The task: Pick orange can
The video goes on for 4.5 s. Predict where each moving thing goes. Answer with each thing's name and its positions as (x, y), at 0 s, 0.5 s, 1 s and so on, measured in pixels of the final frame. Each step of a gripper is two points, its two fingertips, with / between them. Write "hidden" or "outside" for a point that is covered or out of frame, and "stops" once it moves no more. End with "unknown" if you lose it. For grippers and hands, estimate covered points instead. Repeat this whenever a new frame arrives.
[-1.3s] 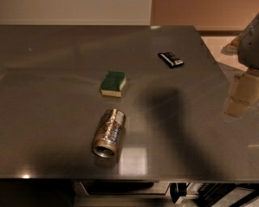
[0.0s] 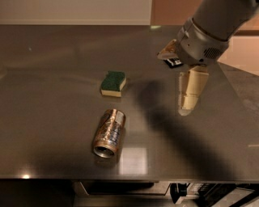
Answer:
orange can: (110, 133) (110, 133) (110, 133) (110, 133) (110, 133) (111, 134) (111, 134) (110, 125) (107, 106) (105, 89)
robot gripper: (158, 57)/(183, 114) (129, 67)/(166, 121) (102, 82)/(154, 129) (88, 99)/(149, 132) (87, 110)/(143, 134) (94, 119)/(136, 134) (100, 127)/(129, 135) (100, 116)/(128, 126) (99, 96)/(125, 109) (97, 80)/(122, 96)

